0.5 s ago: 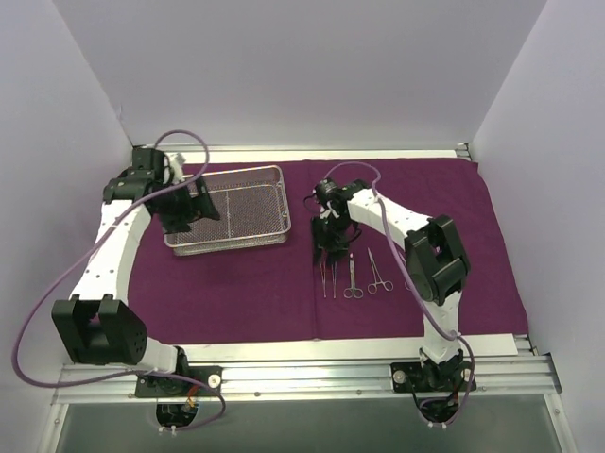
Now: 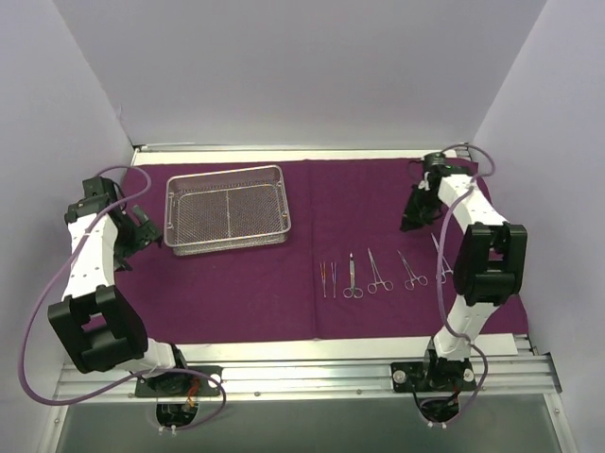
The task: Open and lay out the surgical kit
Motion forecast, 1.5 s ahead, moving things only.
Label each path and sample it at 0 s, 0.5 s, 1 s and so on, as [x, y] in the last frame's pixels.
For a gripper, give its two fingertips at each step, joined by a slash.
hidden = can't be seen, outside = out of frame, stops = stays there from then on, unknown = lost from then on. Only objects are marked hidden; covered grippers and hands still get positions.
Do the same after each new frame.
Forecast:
left gripper: [160, 244]/[130, 269] [143, 275]/[133, 277] [141, 285]/[135, 288] [145, 279]/[140, 281]
right gripper: [402, 229]/[406, 231] [448, 237]/[452, 240] [446, 232]/[451, 235] [437, 231]/[442, 233]

